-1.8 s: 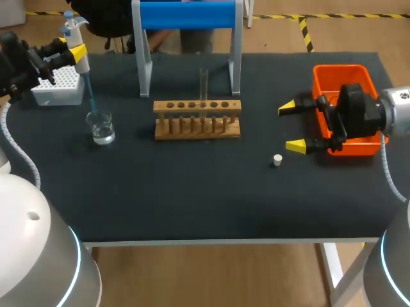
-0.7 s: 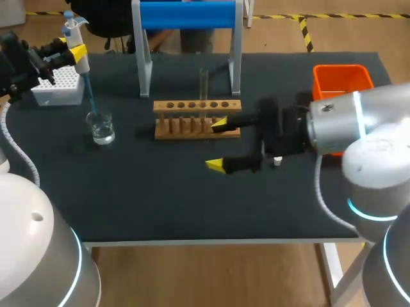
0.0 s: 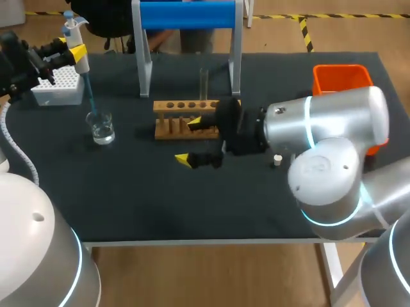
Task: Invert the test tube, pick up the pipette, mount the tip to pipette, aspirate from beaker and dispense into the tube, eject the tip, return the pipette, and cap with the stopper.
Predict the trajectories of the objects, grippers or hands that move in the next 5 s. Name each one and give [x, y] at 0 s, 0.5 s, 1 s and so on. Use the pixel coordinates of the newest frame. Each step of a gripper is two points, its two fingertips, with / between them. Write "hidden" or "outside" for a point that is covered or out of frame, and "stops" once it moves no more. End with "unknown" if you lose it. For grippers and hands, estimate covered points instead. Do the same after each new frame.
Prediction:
white and blue pipette: [79, 53] [79, 53] [79, 53] [79, 53] [79, 53] [79, 54] [79, 60] [81, 66] [85, 71] [86, 75] [87, 78]
robot's left gripper: [79, 40]/[84, 46] [79, 40]/[84, 46] [79, 40]/[84, 46] [79, 40]/[84, 46] [79, 40]/[84, 46] [79, 40]/[84, 46] [79, 46]/[84, 51] [81, 53]/[86, 59] [85, 58]/[90, 64] [87, 62]/[91, 68] [87, 65]/[91, 70]
robot's right gripper: [175, 157]/[185, 129] [153, 155]/[164, 128] [134, 152]/[147, 126] [130, 146]/[146, 121] stops

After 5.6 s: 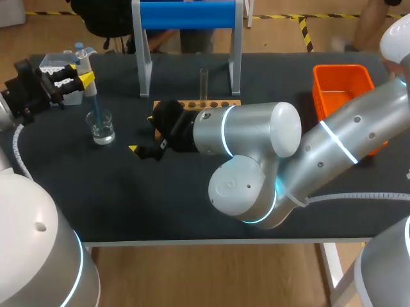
robot's right gripper: [130, 148]/[147, 123] [130, 148]/[147, 123] [130, 148]/[147, 123] [123, 133]/[139, 105] [130, 104]/[143, 74] [127, 83]/[133, 55] [118, 62]/[115, 37] [103, 44]/[101, 38] [88, 38]/[88, 38] [76, 37]/[76, 37] [70, 42]/[70, 42]

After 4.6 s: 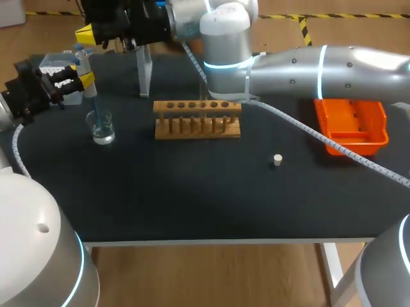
robot's right gripper: [74, 38]/[74, 38] [70, 42]/[70, 42] [69, 44]/[69, 44] [71, 49]/[71, 49] [73, 54]/[73, 54] [82, 30]/[81, 20] [128, 35]/[128, 11] [180, 50]/[182, 28] [214, 66]/[215, 45] [213, 82]/[212, 59] [206, 90]/[205, 67]

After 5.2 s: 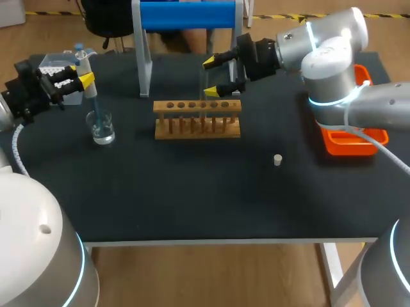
white and blue pipette: [88, 81] [88, 81] [88, 81] [88, 81] [88, 81] [88, 79] [87, 71] [88, 56] [102, 33] [129, 13] [163, 1]
robot's left gripper: [88, 68]/[92, 73] [88, 68]/[92, 73] [88, 68]/[92, 73] [88, 68]/[92, 73] [88, 68]/[92, 73] [88, 67]/[93, 72] [88, 59]/[92, 65] [88, 44]/[92, 50] [100, 20]/[104, 26] outside/[138, 2] outside
robot's right gripper: [203, 92]/[201, 69] [193, 95]/[193, 72] [189, 97]/[190, 75] stops

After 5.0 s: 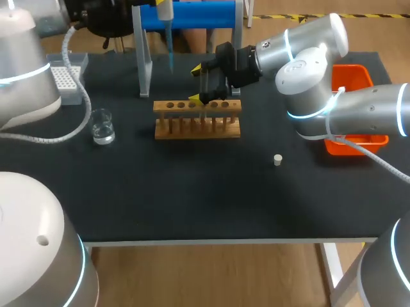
white and blue pipette: [163, 1] [185, 4] [203, 3] [205, 3] [206, 4] [207, 4] [206, 5] [204, 6] [201, 6] [202, 6] [204, 6]

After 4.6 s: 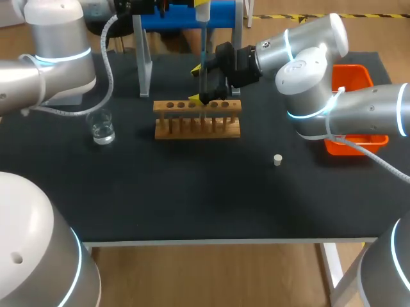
white and blue pipette: [202, 6] [205, 6] [203, 8] [202, 9] [202, 10] [202, 12] [202, 14] [202, 14] [203, 15] [206, 17] [207, 18]
robot's left gripper: outside outside outside outside outside/[210, 0] outside/[210, 2] outside/[210, 5] outside/[210, 5] outside/[210, 5] [213, 2]/[214, 9] [214, 4]/[215, 11]

